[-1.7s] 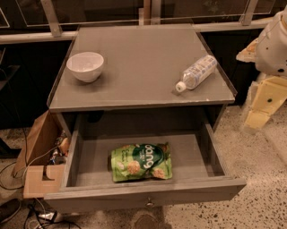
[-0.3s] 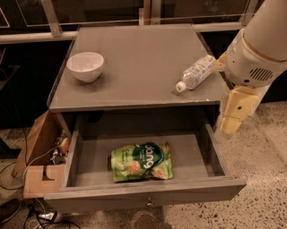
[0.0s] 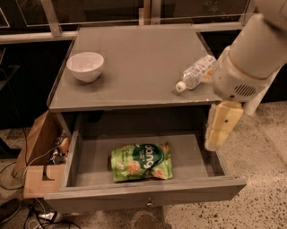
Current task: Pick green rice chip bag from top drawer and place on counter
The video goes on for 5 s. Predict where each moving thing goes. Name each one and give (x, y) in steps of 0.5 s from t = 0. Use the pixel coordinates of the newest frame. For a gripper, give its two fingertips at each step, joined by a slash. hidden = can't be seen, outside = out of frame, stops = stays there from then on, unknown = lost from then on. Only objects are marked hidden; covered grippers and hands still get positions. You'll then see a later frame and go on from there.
robot gripper: (211, 148)/(200, 79) (191, 157)/(179, 92) (182, 161)/(171, 99) (179, 163)/(169, 103) (175, 164)/(166, 107) (168, 168)/(159, 114) (163, 172)/(155, 119) (157, 176)/(151, 125) (156, 178)/(152, 128) stops

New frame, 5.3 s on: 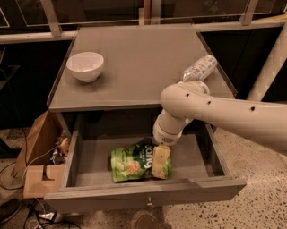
green rice chip bag: (141, 162) (141, 162) (141, 162) (141, 162) (142, 162) (141, 162) (141, 161) (142, 161) (146, 160) (150, 159) (154, 155)
robot gripper: (157, 176)/(155, 130) (158, 177)/(157, 132) (159, 178)/(158, 133) (159, 176)/(158, 137) (158, 174)/(158, 140) (157, 172)/(157, 147) (157, 169)/(157, 159) (159, 166)/(159, 157) (163, 159)/(162, 151) (167, 153)/(166, 144) (171, 147)/(170, 139)

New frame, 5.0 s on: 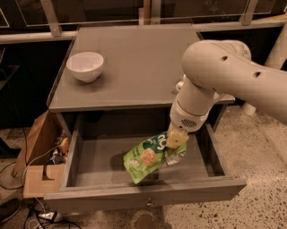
green rice chip bag: (154, 155) (154, 155) (152, 155) (146, 145) (141, 134) (137, 123) (130, 110) (129, 98) (129, 89) (129, 82) (131, 77)
robot gripper: (171, 147)/(170, 139) (174, 146)/(172, 136) (173, 147)/(171, 136) (169, 136)/(167, 124) (163, 122)/(161, 111) (158, 108)/(156, 99) (150, 94)/(148, 86) (147, 82)/(146, 74) (146, 73)/(144, 66) (145, 66)/(144, 59) (147, 61)/(145, 55)

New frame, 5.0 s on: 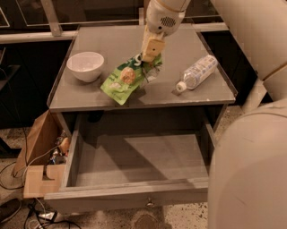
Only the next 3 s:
green rice chip bag: (131, 77) (128, 73) (127, 72) (133, 78) (138, 81) stops
robot gripper: (147, 61)/(145, 55) (143, 57)/(141, 51) (143, 57)/(141, 51) (149, 64)/(148, 58) (154, 69)/(153, 64) (155, 72)/(154, 66) (155, 72)/(154, 66)

